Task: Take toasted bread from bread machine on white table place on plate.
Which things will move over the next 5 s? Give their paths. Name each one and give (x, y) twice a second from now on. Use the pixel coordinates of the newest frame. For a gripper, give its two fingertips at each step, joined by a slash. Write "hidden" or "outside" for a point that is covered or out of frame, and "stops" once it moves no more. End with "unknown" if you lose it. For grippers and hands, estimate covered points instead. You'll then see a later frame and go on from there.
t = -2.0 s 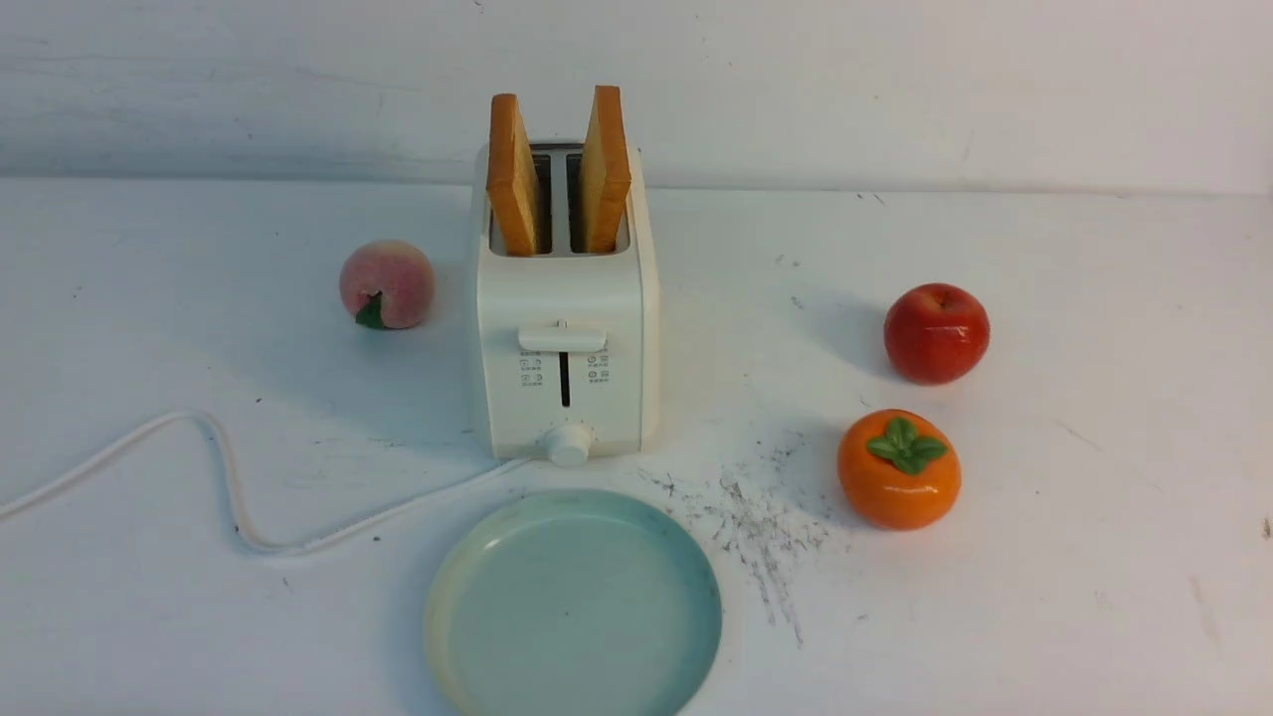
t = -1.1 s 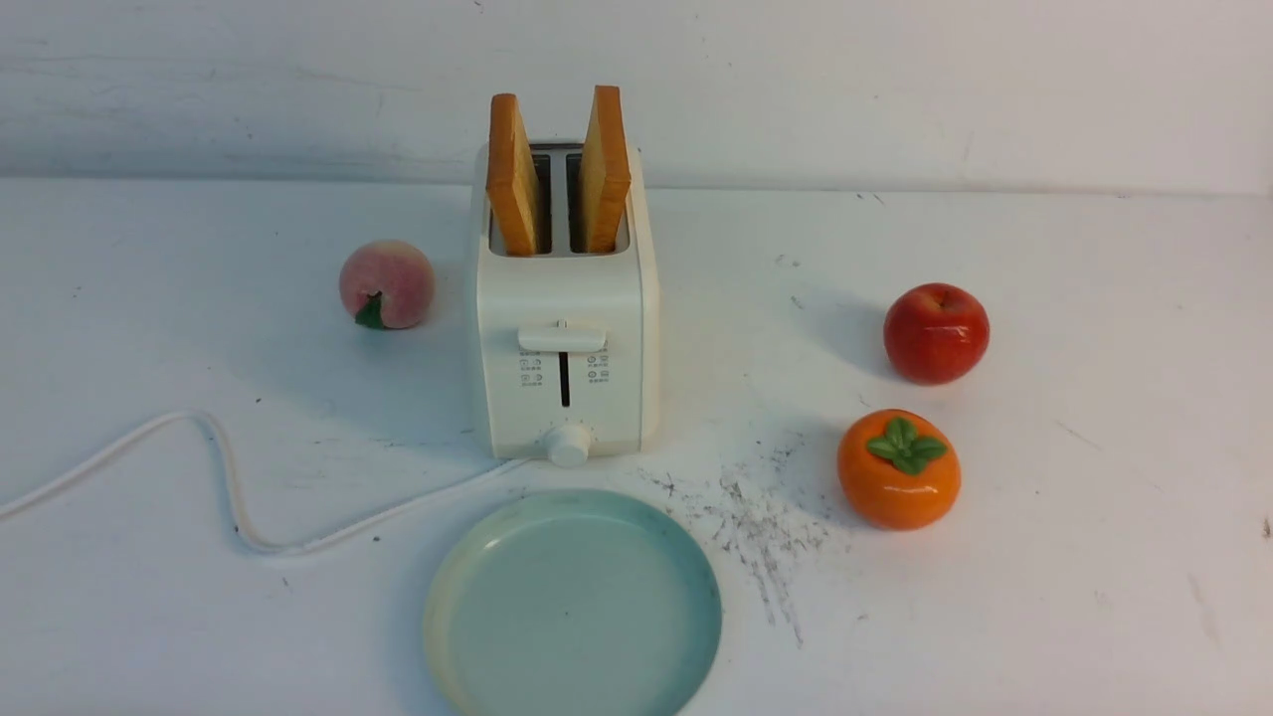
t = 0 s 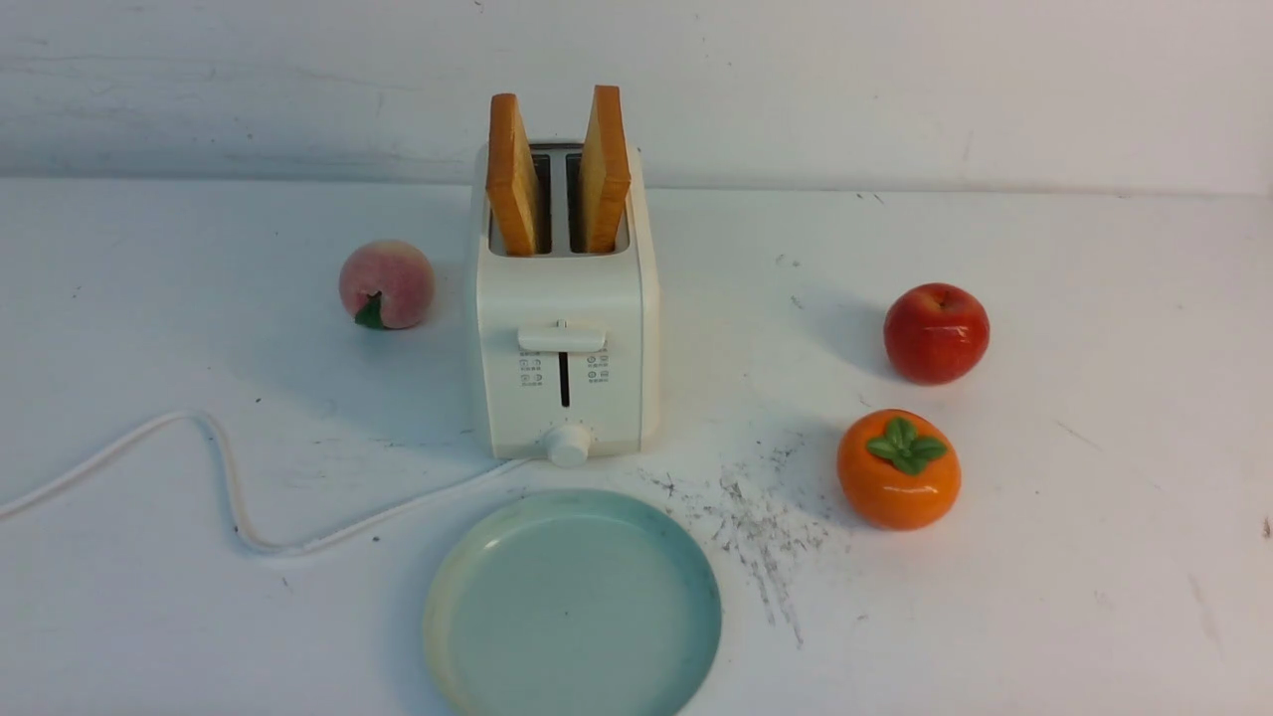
toasted bread slice: (603, 183) (603, 183) (603, 183) (603, 183) (603, 183) (603, 183) (605, 179) (676, 127) (946, 134) (716, 512) (570, 589)
robot's left gripper: outside outside outside (226, 678)/(226, 678) (306, 690)/(306, 690) stops
robot's right gripper: outside outside outside (1029, 428)/(1030, 428) (719, 229)/(725, 229) (603, 177)/(671, 174) (596, 208)/(640, 206) (669, 51)/(684, 51) outside (778, 509)/(786, 513) (613, 601)/(623, 604)

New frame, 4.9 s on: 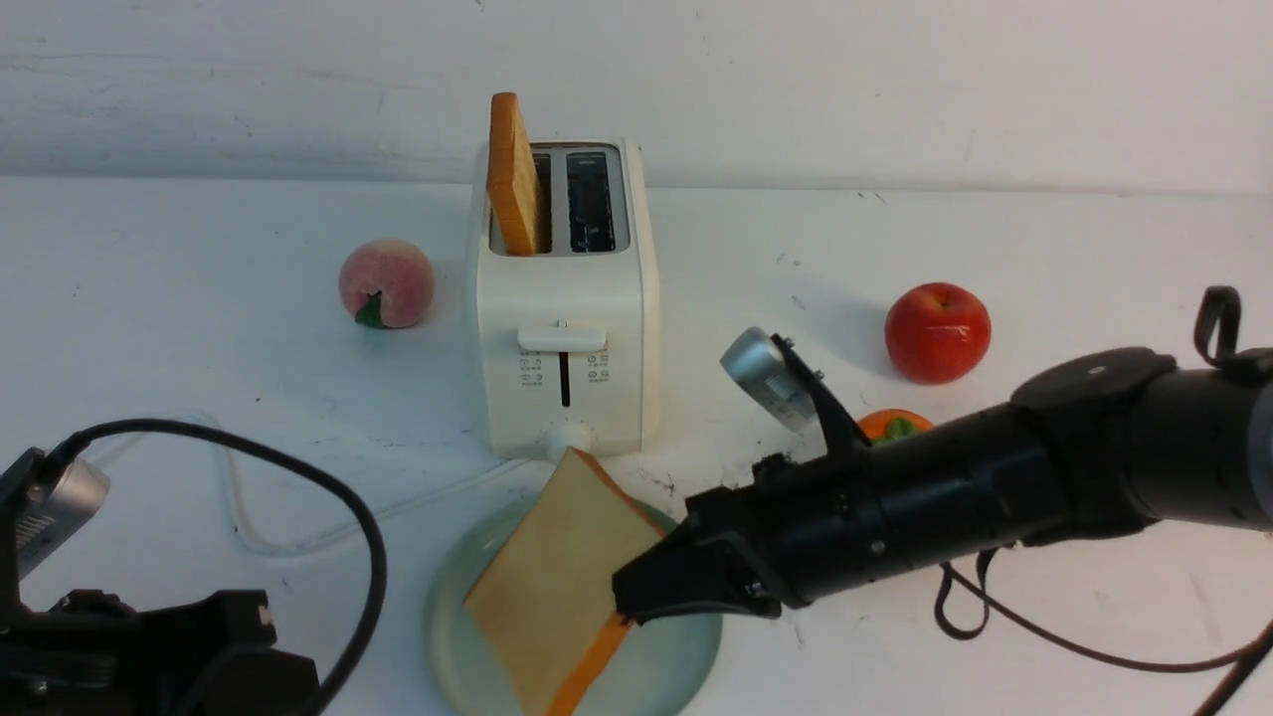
toasted bread slice: (571, 587) (569, 601) (591, 622) stops
toasted bread slice: (513, 187) (513, 187) (513, 187) (513, 187) (513, 187) (513, 187) (513, 187) (515, 187) (516, 187) (529, 185) (519, 66)
robot's left gripper: (304, 692)/(309, 688) (307, 689)/(314, 684) (306, 691)/(316, 684) (310, 686)/(321, 678) (309, 261)/(309, 261) (411, 170)/(411, 170) (477, 140)/(477, 140) (493, 201)/(553, 176) (502, 233)/(565, 207) (523, 224)/(548, 217) (495, 62)/(510, 57)
robot's right gripper: (619, 595)/(628, 597) (612, 611)/(634, 617) (630, 683)/(686, 679) (730, 627)/(789, 601) (950, 399)/(950, 399) outside outside outside outside outside outside

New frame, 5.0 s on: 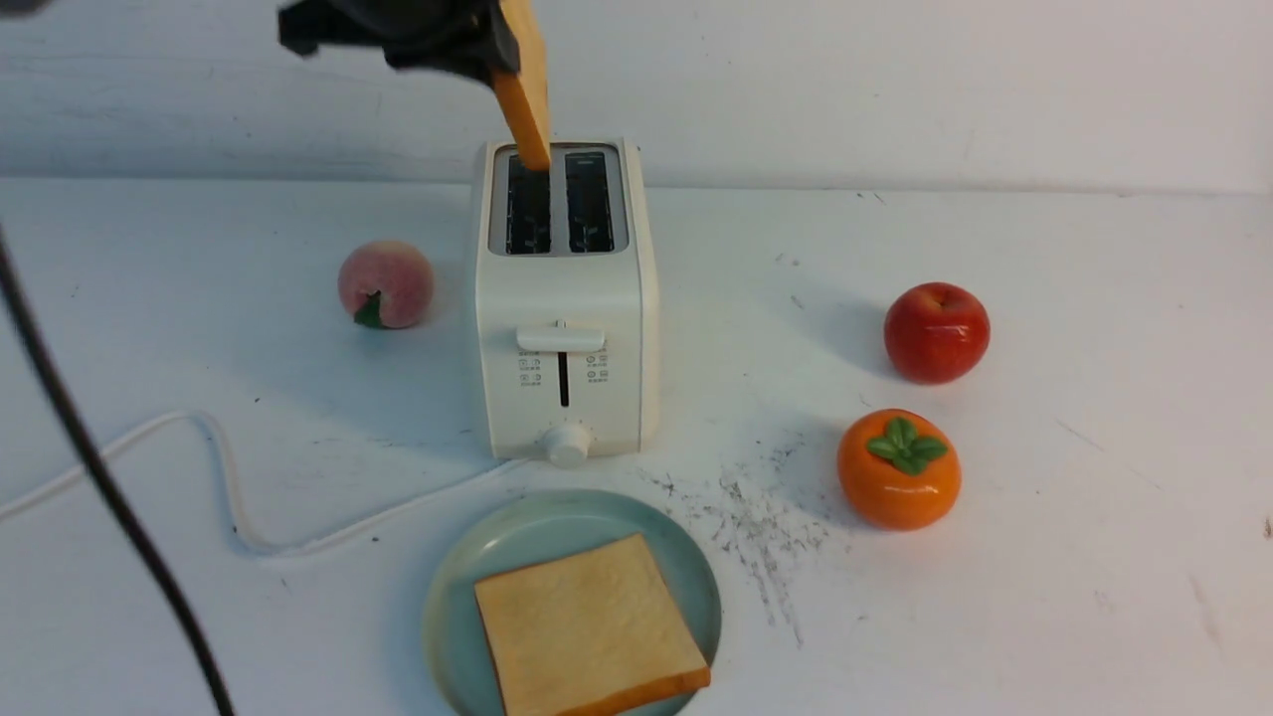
toasted bread slice: (591, 631) (591, 631) (591, 631) (591, 631) (642, 622) (648, 615) (656, 613) (663, 611) (659, 615) stops
toasted bread slice: (519, 66) hidden hidden (589, 511) (619, 565) (650, 503) (636, 528) (622, 553) (606, 569) stops
pale green plate: (573, 609) (573, 609) (573, 609) (573, 609) (619, 599) (623, 603) stops
robot's left gripper: (495, 62)/(510, 57) outside (437, 444)/(455, 441) (555, 560)/(567, 553) (573, 614)/(584, 605) (622, 547)/(631, 536) (605, 556)/(615, 546) (549, 633)/(599, 600) (495, 651)/(572, 631) (442, 583)/(505, 579) (411, 426)/(411, 426)

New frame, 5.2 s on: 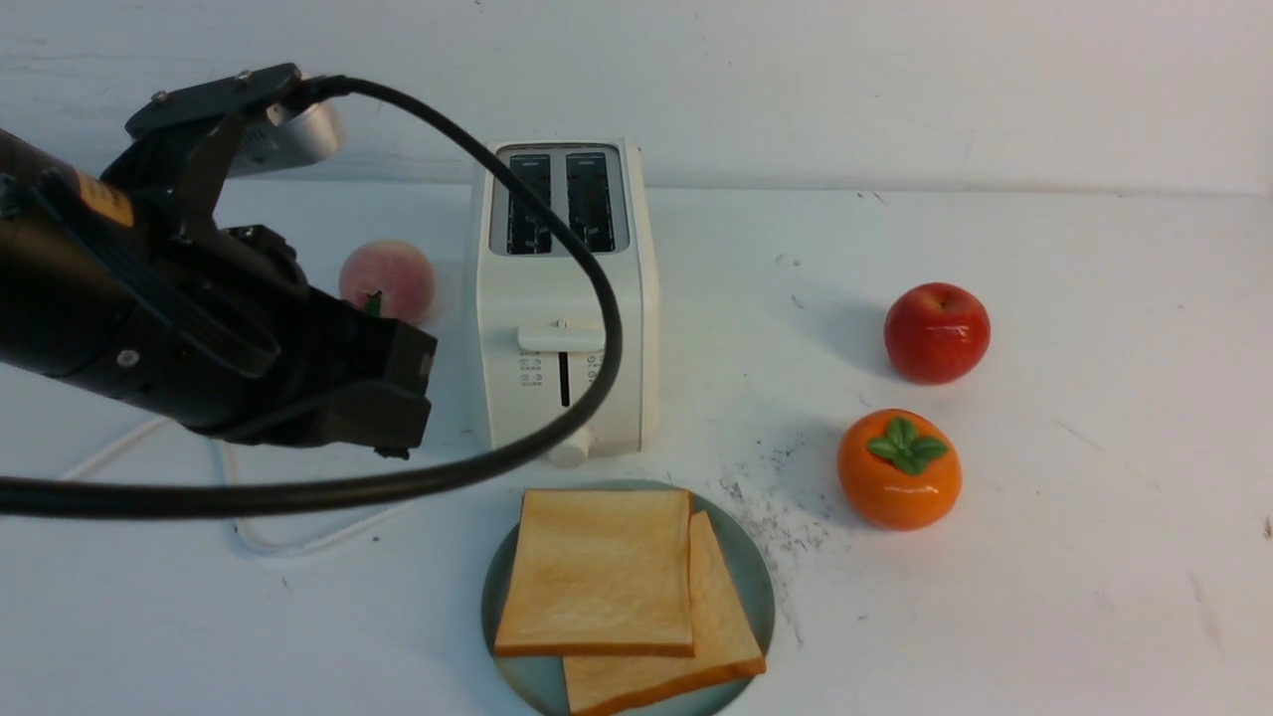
robot's left gripper: (411, 426)/(411, 426) (411, 426)/(411, 426) (411, 427)/(411, 427) (415, 396)/(415, 396) (414, 396)/(414, 396) (294, 386)/(294, 386) (181, 600)/(181, 600) (201, 714)/(202, 714) outside outside outside
robot's right gripper: outside (1260, 591)/(1261, 591) (1259, 590)/(1261, 590) outside outside outside stops

